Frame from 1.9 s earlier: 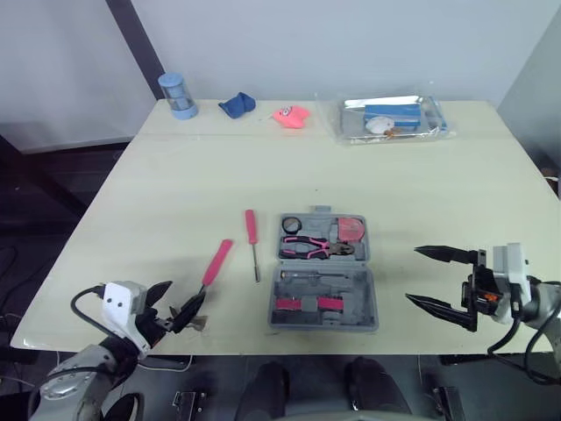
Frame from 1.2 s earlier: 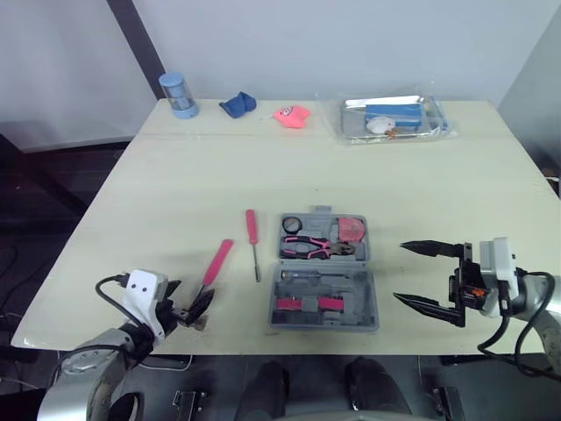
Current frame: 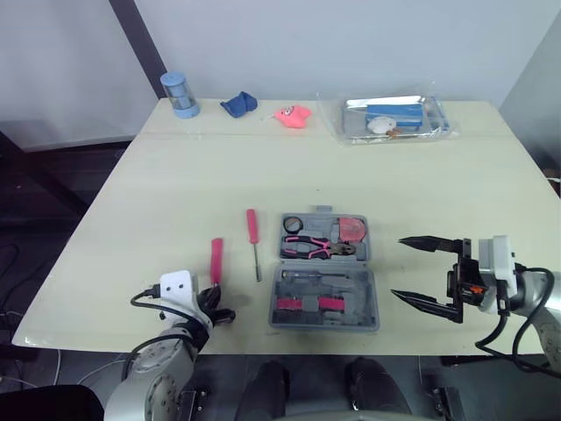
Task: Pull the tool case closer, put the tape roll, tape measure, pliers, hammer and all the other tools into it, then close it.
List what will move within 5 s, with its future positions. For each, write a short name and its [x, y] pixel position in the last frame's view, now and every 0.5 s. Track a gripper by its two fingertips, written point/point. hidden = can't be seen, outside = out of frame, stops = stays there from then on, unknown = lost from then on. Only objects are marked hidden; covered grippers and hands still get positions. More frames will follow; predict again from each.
pink-handled claw hammer: [215, 284] [215, 284] [215, 284] [215, 284] [215, 284] [215, 284] [215, 284] [208, 288] [191, 296] [178, 299] [184, 286]
left gripper: [212, 288]/[220, 286] [201, 278]/[230, 274] [201, 271]/[219, 282] [216, 288]/[186, 332] [223, 298]/[192, 319] [218, 295]/[189, 308] [219, 285]/[193, 298] [218, 286]/[197, 295] [201, 295]/[188, 305] [192, 295]/[188, 303] [205, 261]/[210, 267]
right gripper: [398, 240]/[390, 290] [396, 253]/[395, 308] [394, 261]/[400, 320] [389, 253]/[391, 310] [389, 248]/[390, 303] [389, 245]/[388, 300] [389, 245]/[387, 299] stops

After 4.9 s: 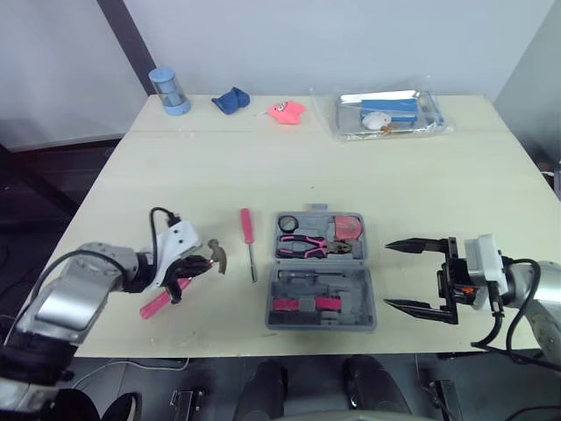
pink-handled claw hammer: [184, 283] [182, 299] [204, 290] [216, 284] [216, 284] [217, 284] [218, 282] [209, 276] [227, 258] [277, 265] [310, 271]
left gripper: [208, 260]/[212, 266] [195, 268]/[202, 271] [209, 259]/[226, 263] [215, 253]/[240, 256] [212, 253]/[239, 251] [219, 252]/[236, 251] [223, 251]/[233, 250] [222, 245]/[230, 246] [259, 234]/[265, 241] [311, 256]/[314, 264] [345, 269]/[347, 276]
right gripper: [385, 246]/[383, 300] [387, 243]/[386, 296] [387, 242]/[385, 294] [387, 241]/[385, 294] [389, 242]/[387, 295] [390, 242]/[388, 294] [391, 241]/[388, 293] [397, 237]/[394, 288] [407, 238]/[402, 288] [415, 241]/[407, 288] [421, 248]/[411, 295]

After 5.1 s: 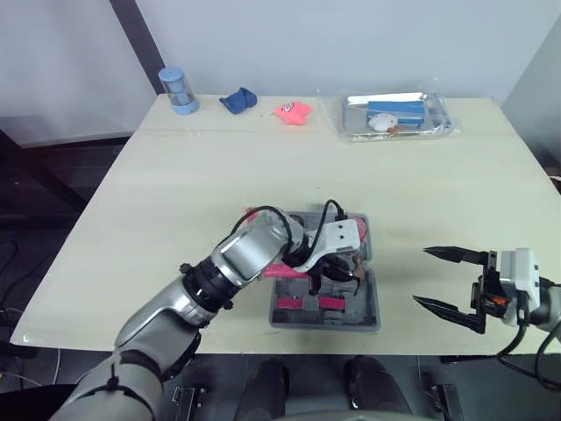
pink-handled claw hammer: [316, 272] [323, 285] stops
left gripper: [351, 271]/[353, 278] [356, 287]/[356, 295] [359, 289]/[358, 298] [362, 286]/[360, 302] [360, 279]/[359, 295] [356, 274]/[355, 280] [350, 277]/[348, 283] [343, 283]/[341, 289] [340, 275]/[337, 296] [344, 281]/[343, 299] [345, 284]/[345, 295]

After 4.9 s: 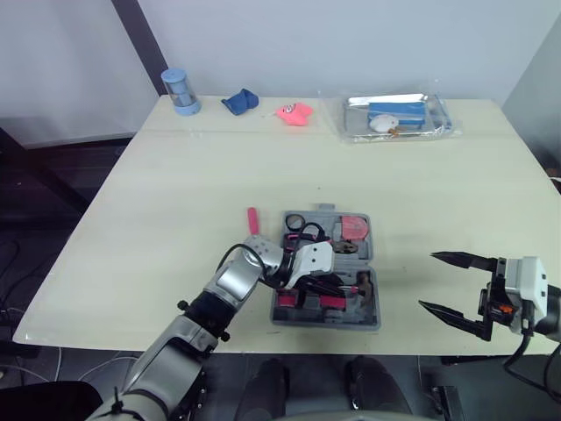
left gripper: [345, 284]/[345, 295] [345, 283]/[345, 294] [344, 283]/[342, 292] [342, 283]/[340, 290] [339, 281]/[337, 288] [335, 278]/[333, 284] [333, 275]/[330, 280] [332, 272]/[329, 277] [332, 270]/[329, 276] [335, 268]/[332, 272] [330, 262]/[328, 266]

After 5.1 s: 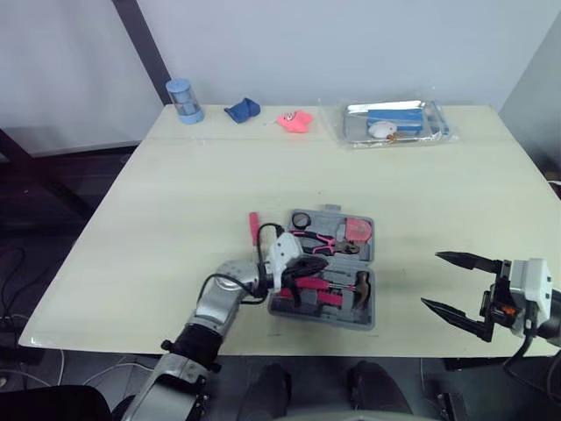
pink-handled screwdriver: [257, 244] [257, 244] [257, 244] [257, 244] [257, 244] [257, 244] [242, 253] [217, 269] [217, 276] stops
left gripper: [328, 261]/[327, 265] [248, 250]/[255, 258] [169, 294]/[196, 308] [191, 278]/[218, 287] [214, 262]/[239, 266] [236, 247]/[261, 244] [233, 249]/[252, 245] [215, 262]/[224, 261] [208, 271]/[234, 268] [200, 252]/[234, 259] [210, 252]/[206, 282]
right gripper: [435, 253]/[421, 298] [461, 271]/[440, 303] [508, 299]/[481, 322] [484, 281]/[461, 311] [459, 263]/[440, 299] [435, 246]/[419, 288] [422, 243]/[411, 289] [418, 249]/[411, 298] [416, 252]/[410, 303] stops

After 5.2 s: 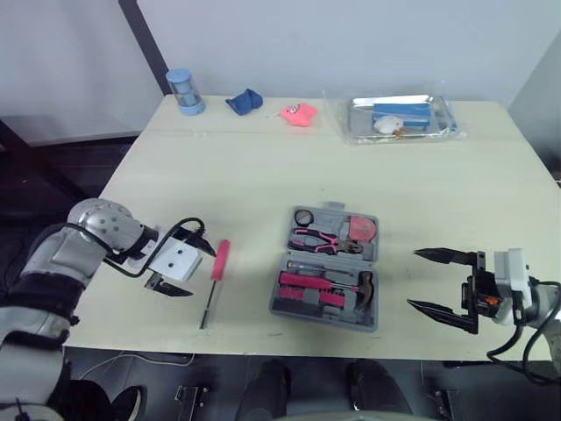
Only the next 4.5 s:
pink-handled screwdriver: [216, 278] [214, 280] [214, 280] [212, 281] [205, 286] [201, 289] [210, 281] [215, 280] stops
left gripper: [216, 256]/[193, 295] [221, 259]/[188, 280] [230, 263]/[200, 272] [225, 269]/[205, 273] [210, 276]/[200, 278] [206, 281]/[200, 286] [213, 276]/[216, 286] [211, 273]/[222, 280] [210, 265]/[234, 271] [210, 258]/[243, 265]
right gripper: [413, 252]/[407, 300] [413, 249]/[405, 297] [414, 247]/[405, 295] [415, 247]/[405, 293] [415, 246]/[405, 293] [414, 246]/[404, 293] [412, 244]/[403, 291] [410, 243]/[401, 291] [410, 245]/[401, 294] [410, 247]/[403, 297]

